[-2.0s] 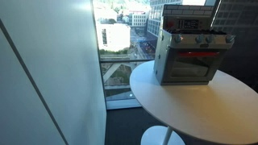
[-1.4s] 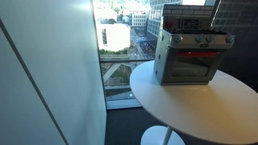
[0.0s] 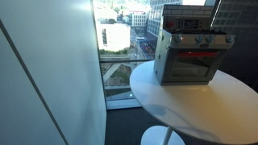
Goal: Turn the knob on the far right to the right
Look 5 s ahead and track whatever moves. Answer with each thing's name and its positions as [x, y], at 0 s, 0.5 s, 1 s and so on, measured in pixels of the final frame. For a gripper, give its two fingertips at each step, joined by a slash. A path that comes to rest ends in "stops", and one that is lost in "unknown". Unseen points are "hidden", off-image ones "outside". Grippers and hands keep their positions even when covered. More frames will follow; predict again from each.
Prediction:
gripper: outside outside outside outside/[256, 1] outside/[256, 2] outside outside outside/[252, 8] outside/[246, 18] outside/[240, 25] outside/[238, 28]

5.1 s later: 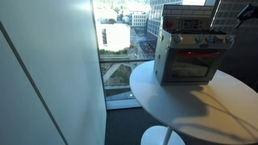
gripper: [256, 35]/[238, 29] [251, 38]/[232, 32] [244, 39]/[227, 32] [242, 38]/[226, 31] [242, 39]/[226, 31] [240, 39]/[224, 32] [235, 40]/[224, 34] [232, 39]/[229, 38] stops

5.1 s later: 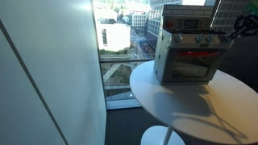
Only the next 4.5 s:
gripper: [231, 39]/[230, 37] [231, 39]/[230, 37] [231, 39]/[231, 36] [241, 30]/[241, 19] [245, 33]/[244, 16] [248, 38]/[242, 23] outside/[249, 27] outside outside outside

